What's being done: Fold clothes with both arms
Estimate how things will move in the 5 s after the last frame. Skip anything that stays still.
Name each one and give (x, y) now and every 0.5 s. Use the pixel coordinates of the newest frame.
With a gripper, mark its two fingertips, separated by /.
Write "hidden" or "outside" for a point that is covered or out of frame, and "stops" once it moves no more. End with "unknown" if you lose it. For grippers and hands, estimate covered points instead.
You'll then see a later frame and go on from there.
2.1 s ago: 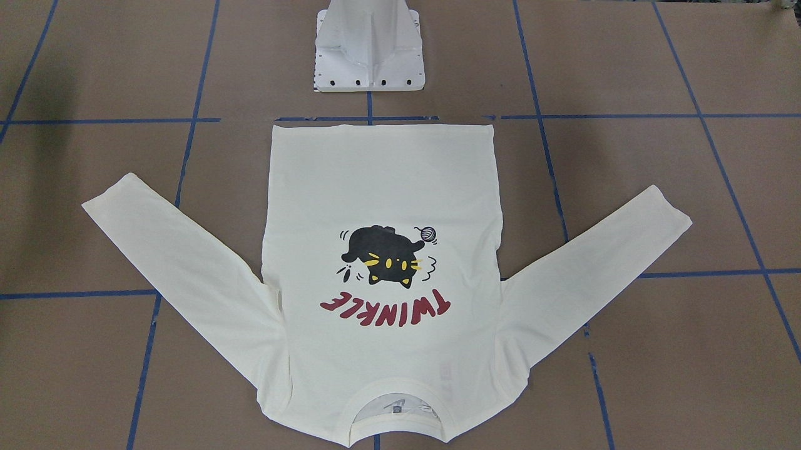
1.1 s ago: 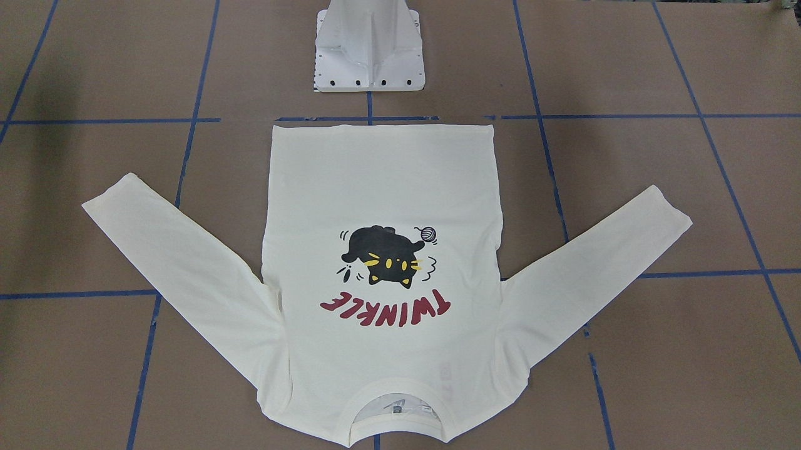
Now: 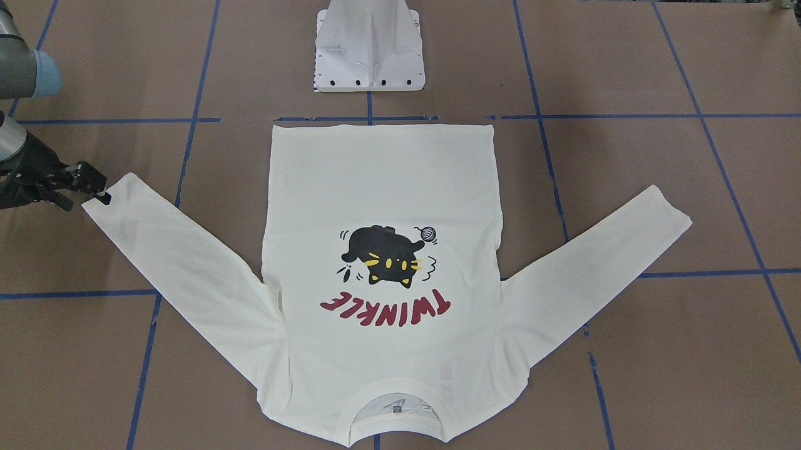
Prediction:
cream long-sleeved shirt: (387, 283) (388, 283) (389, 283) (393, 283) (404, 286) (411, 285) stops
robot's left gripper: outside outside outside outside outside outside (796, 183)/(750, 176) (747, 211)/(713, 212) (711, 218)/(683, 219) (695, 220)/(673, 220) (677, 224)/(675, 224)
robot's right gripper: (109, 202)/(73, 208) (102, 206)/(78, 209) (93, 205)/(92, 205) (170, 219)/(169, 219) (346, 223)/(346, 223) (502, 229)/(494, 230) (524, 228)/(481, 233) (401, 235)/(354, 237) (300, 230)/(255, 235) (292, 231)/(248, 236) (290, 232)/(246, 237)

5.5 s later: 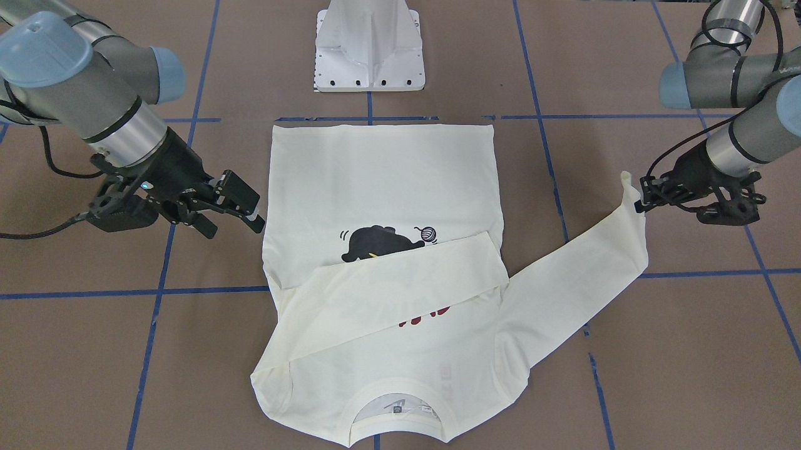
cream long-sleeved shirt: (411, 286) (400, 285) (390, 284) (383, 284) stops
robot's left gripper: (638, 210)/(637, 210) (481, 186)/(480, 186) (305, 202)/(304, 202) (314, 218)/(291, 218) (433, 193)/(396, 189) (478, 192)/(442, 189) (482, 192)/(446, 191) (483, 192)/(446, 192) (487, 188)/(452, 190) (493, 153)/(465, 161) (505, 143)/(481, 151)
robot's right gripper: (261, 230)/(217, 235) (140, 222)/(97, 232) (102, 213)/(60, 225) (114, 215)/(72, 226) (222, 177)/(184, 182) (298, 145)/(264, 143) (297, 130)/(272, 125) (285, 132)/(274, 129) (279, 128)/(279, 128) (283, 119)/(283, 119) (284, 118)/(283, 118)

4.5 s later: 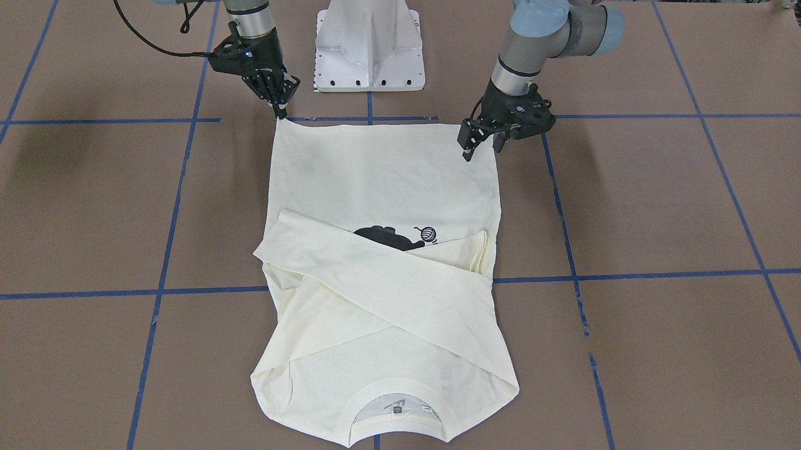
cream long-sleeved shirt: (383, 284) (383, 284) (383, 284) (383, 283) (382, 279) (382, 274) (379, 263) (374, 246) (373, 249) (374, 265) (375, 281)
robot's left gripper: (493, 153)/(465, 160) (505, 142)/(481, 151) (500, 135)/(480, 142) (496, 127)/(478, 133) (495, 126)/(480, 132) (484, 123)/(484, 123) (466, 72)/(466, 72) (469, 85)/(469, 86) (494, 181)/(493, 181) (513, 250)/(512, 250) (510, 289)/(509, 289)
robot's right gripper: (283, 119)/(283, 119) (284, 118)/(283, 118) (284, 118)/(283, 118) (283, 119)/(283, 118) (283, 119)/(282, 119) (283, 118)/(282, 118) (261, 82)/(261, 82) (254, 94)/(254, 94) (267, 187)/(266, 187) (246, 271)/(245, 271) (233, 309)/(232, 309)

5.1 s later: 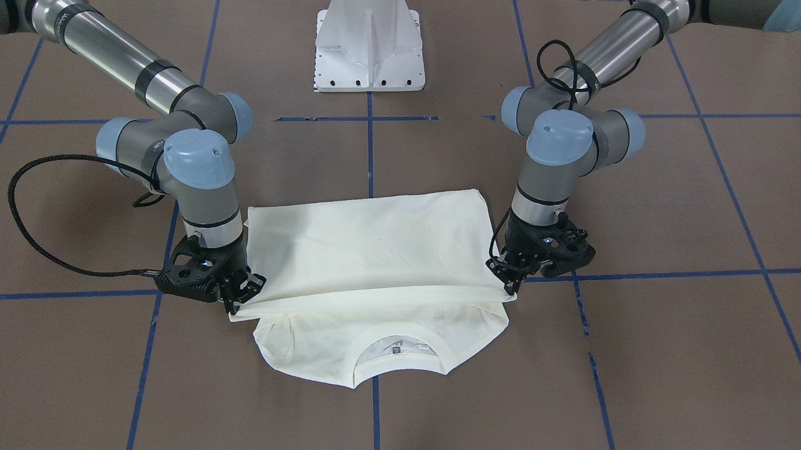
cream long-sleeved shirt: (376, 283) (377, 285) (378, 287) (379, 289) (379, 289) (379, 289) (378, 288) (369, 281) (344, 245) (319, 210) (305, 190)
robot's left gripper: (510, 292)/(510, 292) (517, 303)/(517, 304) (523, 306)/(515, 309) (527, 292)/(506, 297) (528, 281)/(506, 287) (529, 281)/(507, 286) (529, 281)/(507, 286) (529, 280)/(507, 286) (523, 275)/(501, 280) (501, 229)/(476, 231) (457, 167)/(431, 171)
robot's right gripper: (234, 311)/(233, 311) (245, 323)/(244, 323) (256, 328)/(250, 327) (245, 263)/(224, 261) (267, 212)/(235, 205) (277, 222)/(250, 215) (266, 228)/(252, 224) (244, 207)/(243, 207) (253, 108)/(252, 108) (262, 48)/(246, 47) (282, 67)/(247, 66)

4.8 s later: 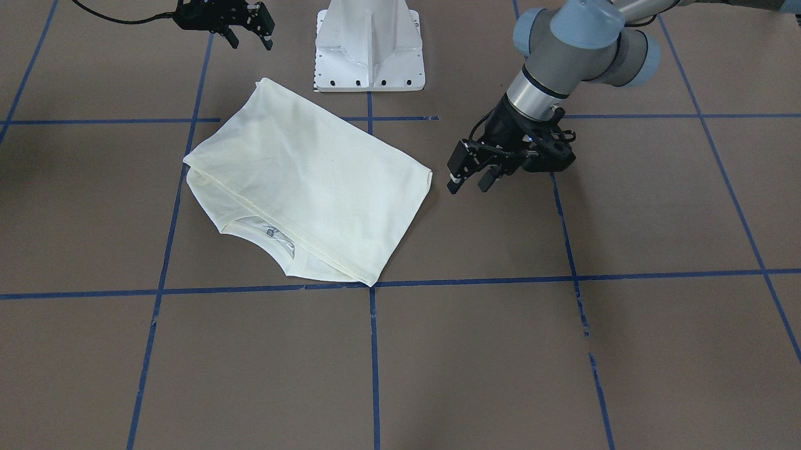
cream long-sleeved shirt: (305, 190) (305, 190) (305, 190) (310, 193) (315, 196) (322, 201) (341, 230) (361, 259) (368, 270) stops
robot's left gripper: (477, 190)/(451, 191) (439, 157)/(417, 162) (434, 163)/(416, 168) (432, 172)/(419, 175) (432, 181)/(425, 183) (448, 211)/(447, 211) (450, 297)/(448, 297) (437, 349)/(434, 350) (452, 290)/(427, 292) (458, 278)/(432, 280) (457, 278)/(432, 279)
robot's right gripper: (271, 50)/(241, 49) (282, 98)/(248, 96) (279, 107)/(246, 104) (276, 111)/(243, 107) (276, 111)/(242, 107) (279, 110)/(245, 107) (283, 110)/(250, 107) (309, 120)/(275, 118) (322, 148)/(290, 141) (320, 164)/(291, 154) (321, 168)/(294, 157)

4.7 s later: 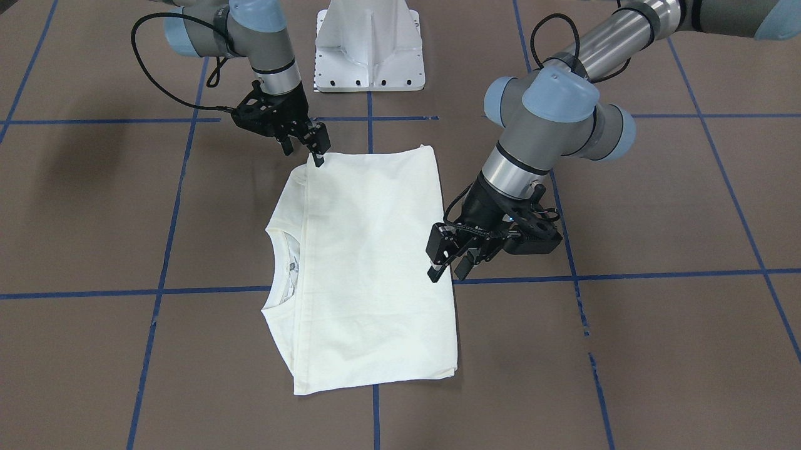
cream long-sleeved shirt: (368, 270) (368, 270) (368, 270) (368, 270) (368, 270) (368, 270) (366, 268) (363, 263) (360, 260) stops
robot's left gripper: (457, 278)/(432, 280) (457, 278)/(432, 279) (457, 277)/(432, 279) (457, 277)/(432, 279) (460, 277)/(435, 279) (460, 277)/(435, 279) (460, 275)/(435, 277) (463, 209)/(440, 211) (447, 169)/(425, 174) (433, 151)/(414, 156) (427, 145)/(414, 148)
robot's right gripper: (319, 166)/(291, 155) (323, 169)/(295, 158) (322, 172)/(294, 162) (323, 173)/(297, 163) (321, 176)/(296, 166) (313, 174)/(303, 170) (310, 169)/(310, 168) (306, 155)/(305, 154) stops

